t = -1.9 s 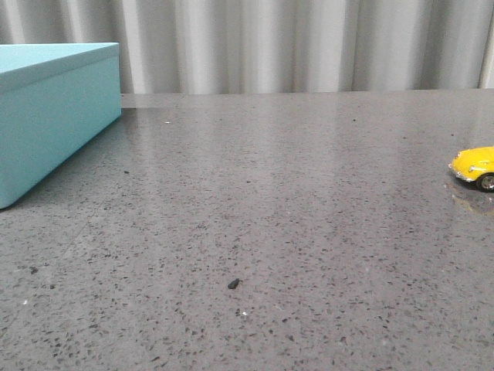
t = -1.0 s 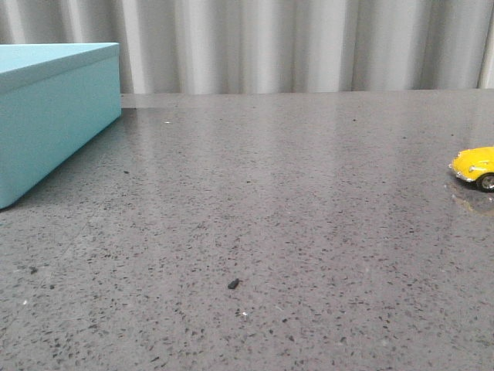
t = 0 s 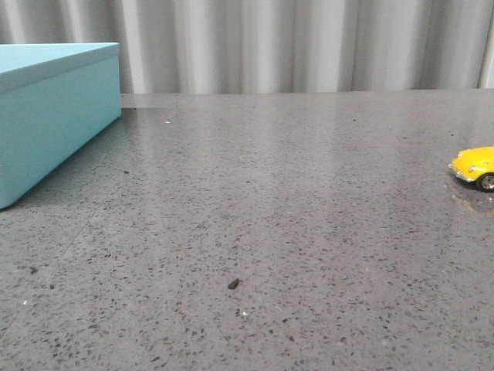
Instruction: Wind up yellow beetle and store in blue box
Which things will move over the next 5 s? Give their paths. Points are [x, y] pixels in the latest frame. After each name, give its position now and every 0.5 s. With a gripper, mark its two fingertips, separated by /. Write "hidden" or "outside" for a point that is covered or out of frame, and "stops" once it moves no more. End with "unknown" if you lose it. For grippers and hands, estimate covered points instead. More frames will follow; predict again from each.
yellow toy beetle car: [477, 168] [477, 168] [477, 168] [477, 168] [477, 168] [477, 168] [477, 168] [476, 167] [475, 167] [474, 166] [487, 165]

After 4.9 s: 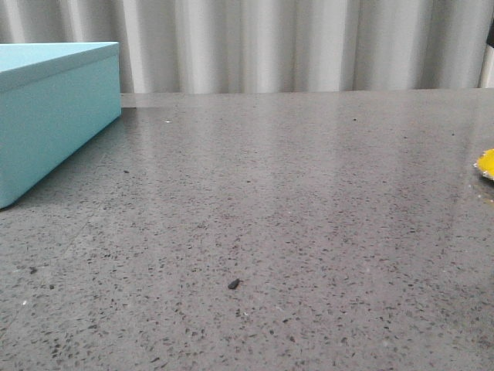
yellow toy beetle car: [487, 165] hidden hidden [307, 158] [206, 155] [129, 153] [123, 153] stops
robot's left gripper: outside outside outside outside outside outside outside outside outside outside/[124, 9] [96, 81]/[102, 107]

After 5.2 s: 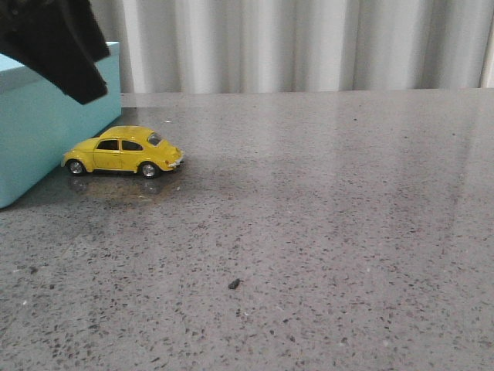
yellow toy beetle car: [123, 153] [123, 153] [123, 153] [123, 153] [122, 154] [121, 151] [143, 92] hidden hidden [2, 28] hidden
robot's left gripper: [117, 102]/[116, 133] [134, 112]/[127, 149] [146, 153]/[137, 191] [152, 169]/[143, 206] [148, 177]/[141, 208] [148, 174]/[143, 198] [169, 108]/[167, 127] outside outside outside [0, 121]/[17, 123]

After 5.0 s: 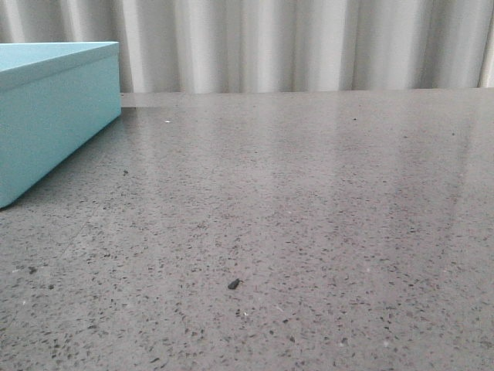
robot's left gripper: [0, 121]/[17, 123] [1, 119]/[26, 121] [28, 75]/[30, 75] outside outside outside outside outside outside outside outside

